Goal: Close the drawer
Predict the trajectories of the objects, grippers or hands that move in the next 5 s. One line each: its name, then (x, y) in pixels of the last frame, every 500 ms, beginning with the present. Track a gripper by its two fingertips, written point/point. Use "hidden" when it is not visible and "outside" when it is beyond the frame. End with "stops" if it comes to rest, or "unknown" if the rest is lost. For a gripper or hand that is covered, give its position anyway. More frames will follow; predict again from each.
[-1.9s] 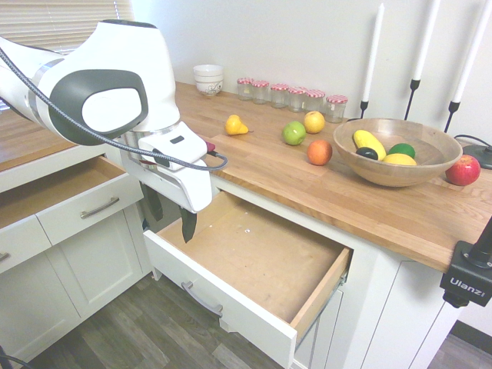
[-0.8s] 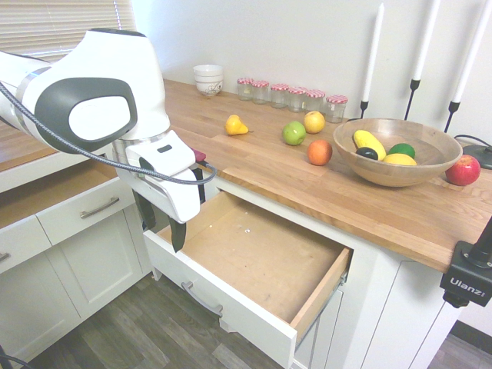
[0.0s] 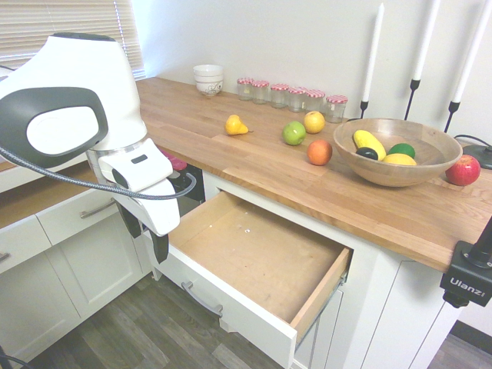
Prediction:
gripper: (107, 286)/(85, 262) (126, 306)/(105, 281) (138, 329)/(117, 301) (140, 348)/(120, 319) (141, 364)/(120, 335) outside/(129, 345) (177, 358)/(151, 335) (188, 356)/(162, 335) (187, 354)/(162, 333) (180, 348)/(165, 336) (176, 344)/(170, 339)

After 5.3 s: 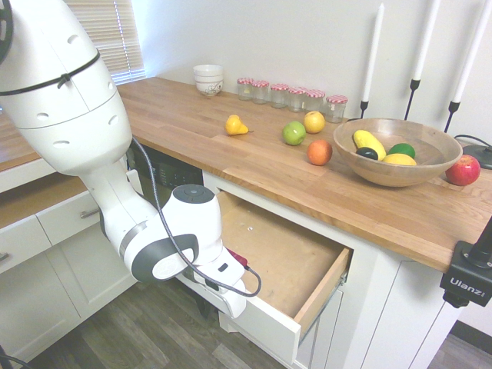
white wooden drawer with metal handle: (249, 262) (256, 256) (263, 249) (270, 243) (277, 237) (283, 231) (290, 225) stops
gripper: (174, 341)/(174, 341) (184, 332)/(184, 332) (199, 320)/(199, 320) (212, 314)/(212, 314) (223, 303)/(223, 303) (232, 294)/(232, 294) (244, 286)/(244, 286) (252, 284)/(252, 284) (252, 284)/(252, 284) (261, 288)/(243, 278) (238, 298)/(212, 282)

